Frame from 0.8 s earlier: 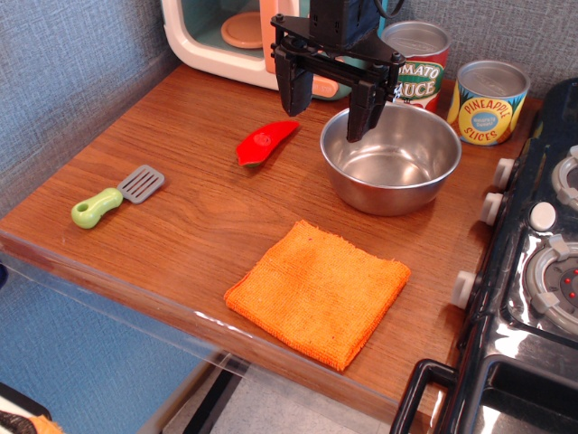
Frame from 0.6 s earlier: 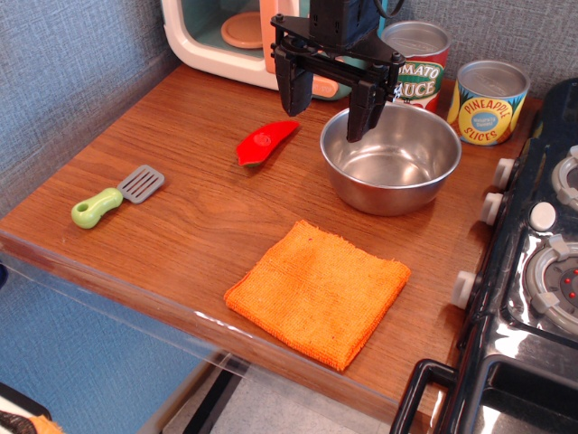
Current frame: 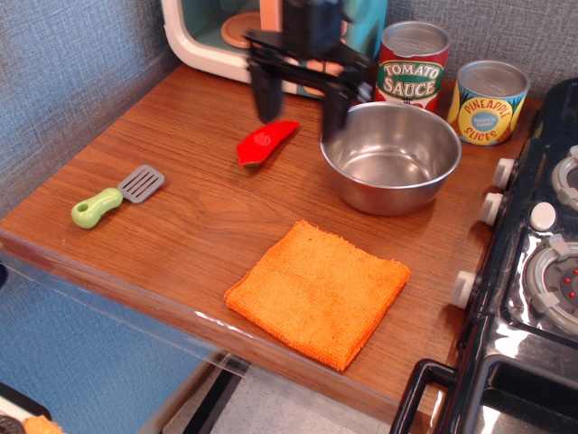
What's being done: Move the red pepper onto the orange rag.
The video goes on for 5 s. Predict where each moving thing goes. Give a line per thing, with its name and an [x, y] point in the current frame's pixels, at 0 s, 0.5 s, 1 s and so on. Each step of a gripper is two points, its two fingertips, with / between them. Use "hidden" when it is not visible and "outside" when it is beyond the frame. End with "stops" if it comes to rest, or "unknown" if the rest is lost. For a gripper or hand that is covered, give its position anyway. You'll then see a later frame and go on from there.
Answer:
red pepper: [264, 142] [264, 142] [264, 142] [261, 142] [262, 136] [262, 134] [262, 131] [261, 138] [273, 180] [295, 249] [305, 283]
black robot gripper: [268, 121]/[329, 141] [208, 110]/[264, 127] [209, 128]/[263, 145] [215, 137]/[266, 151] [223, 142]/[272, 156] [236, 146]/[272, 157] [239, 145]/[273, 153] [234, 155]/[273, 165] [243, 197]/[285, 212] [267, 247]/[314, 269] [279, 261]/[343, 292]

